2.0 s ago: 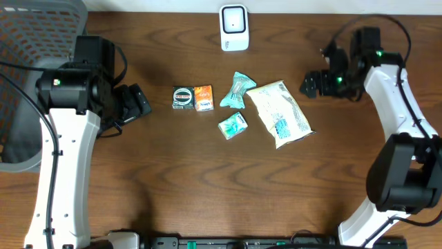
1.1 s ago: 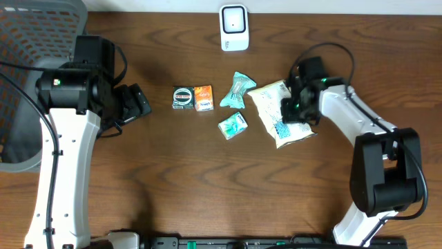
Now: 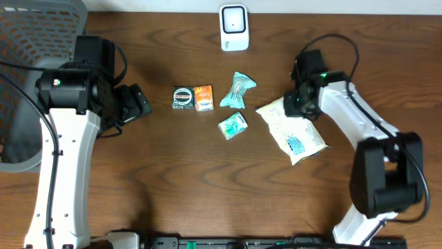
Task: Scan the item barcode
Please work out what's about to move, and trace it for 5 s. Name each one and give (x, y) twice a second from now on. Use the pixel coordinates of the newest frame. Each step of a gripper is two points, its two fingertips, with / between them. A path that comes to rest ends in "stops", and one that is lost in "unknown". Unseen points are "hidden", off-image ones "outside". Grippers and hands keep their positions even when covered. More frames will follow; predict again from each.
white and yellow snack bag: (292, 129) (291, 130) (291, 129) (290, 127) (288, 125) (288, 125) (288, 125) (288, 125) (288, 125) (309, 92) (317, 83)
robot's right gripper: (289, 112)/(291, 112) (256, 91)/(259, 91) (298, 127)/(298, 127) (265, 108)/(266, 108) (292, 109)/(292, 109) (302, 148)/(302, 148) (315, 104)/(318, 104) (294, 112)/(294, 112) (278, 153)/(278, 153) (317, 97)/(320, 97) (281, 49)/(306, 53)

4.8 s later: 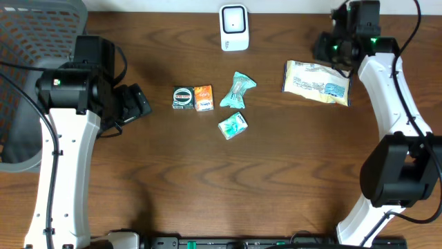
white and yellow snack bag: (317, 83) (317, 83) (317, 83) (313, 96) (318, 104) (326, 111) (328, 114) (327, 113) (313, 101) (309, 98) (308, 98)
robot's right gripper: (308, 47)/(315, 49) (263, 83)/(291, 72) (287, 95)/(307, 81) (291, 112)/(291, 112) (309, 126)/(309, 126) (316, 116)/(345, 113) (346, 107)/(368, 115) (352, 127)/(358, 131) (327, 90)/(332, 93) (306, 95)/(311, 98) (336, 85)/(342, 87)

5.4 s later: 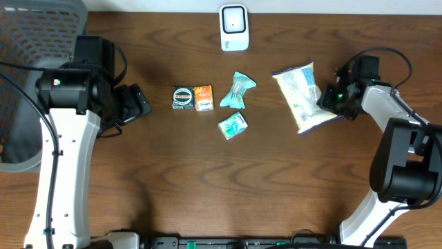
white and yellow snack bag: (306, 98) (303, 99) (301, 100) (296, 112) (285, 132) (282, 135) (281, 133) (278, 131) stops
robot's right gripper: (317, 103)/(321, 104) (308, 106)/(310, 106) (301, 101)/(301, 101) (282, 133)/(282, 133) (262, 161)/(262, 161) (305, 128)/(305, 128) (309, 136)/(309, 136) (292, 119)/(292, 119) (288, 102)/(309, 107) (288, 107)/(312, 111) (292, 119)/(292, 119)

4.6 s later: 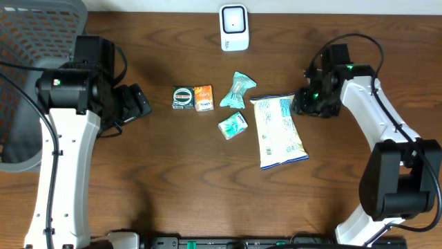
white and yellow snack bag: (278, 131) (278, 131) (278, 131) (278, 132) (278, 132) (278, 132) (277, 132) (277, 128) (279, 72) (272, 37) (263, 38)
robot's right gripper: (293, 111)/(304, 112) (290, 113)/(290, 113) (277, 120)/(277, 120) (282, 129)/(283, 129) (285, 103)/(318, 103) (278, 113)/(304, 116) (272, 122)/(290, 123) (274, 122)/(274, 122) (282, 53)/(282, 53) (273, 27)/(273, 27) (248, 26)/(248, 26)

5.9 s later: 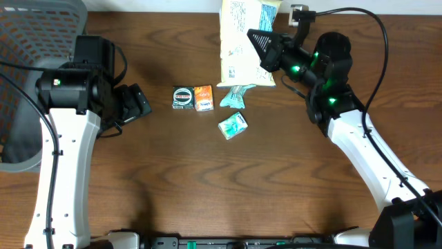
white and yellow snack bag: (247, 41) (244, 47) (243, 49) (243, 51) (243, 52) (291, 80) (300, 91) (299, 103) (291, 111) (292, 109) (281, 80)
robot's right gripper: (249, 34)/(249, 34) (247, 41)/(247, 41) (245, 43)/(245, 43) (245, 44)/(245, 44) (245, 45)/(245, 45) (295, 69)/(295, 69) (325, 90)/(326, 90) (270, 90)/(291, 84) (293, 72)/(317, 71) (288, 106)/(300, 105) (287, 85)/(287, 85)

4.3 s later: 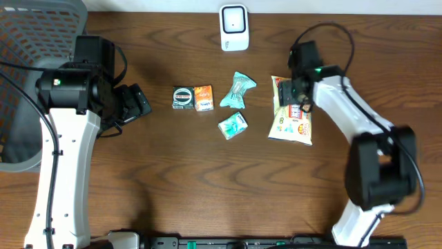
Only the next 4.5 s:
white and yellow snack bag: (291, 111) (288, 98) (266, 50) (236, 4) (232, 5) (234, 10) (282, 27) (360, 53) (401, 68) (401, 68)
robot's right gripper: (283, 99)/(305, 97) (293, 101)/(293, 101) (263, 31)/(263, 31) outside outside (231, 2)/(231, 2) (271, 2)/(271, 2) (375, 32)/(375, 32) (390, 49)/(421, 54) (302, 24)/(322, 31)

